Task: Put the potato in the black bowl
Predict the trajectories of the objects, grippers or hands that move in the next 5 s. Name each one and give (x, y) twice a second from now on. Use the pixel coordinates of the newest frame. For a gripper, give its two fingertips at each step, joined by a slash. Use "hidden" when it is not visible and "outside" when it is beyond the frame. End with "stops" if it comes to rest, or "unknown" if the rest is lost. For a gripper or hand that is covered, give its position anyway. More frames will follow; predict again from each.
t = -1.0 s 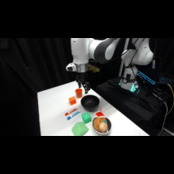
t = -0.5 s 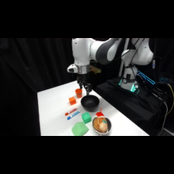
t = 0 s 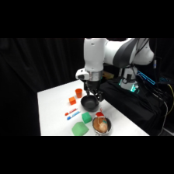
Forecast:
potato plush toy with red hat: (100, 123) (100, 123) (101, 123) (101, 124) (102, 125) (100, 124) (98, 120) (92, 110) (87, 98) (88, 94) (89, 98)
robot gripper: (88, 97)/(97, 104) (93, 105)/(103, 114) (96, 114)/(107, 124) (99, 121)/(108, 129) (101, 124)/(106, 129) (101, 124)/(105, 127) (100, 118)/(104, 121) (95, 107)/(97, 110) (89, 95)/(92, 98) (90, 92)/(92, 94) (89, 93)/(92, 96)

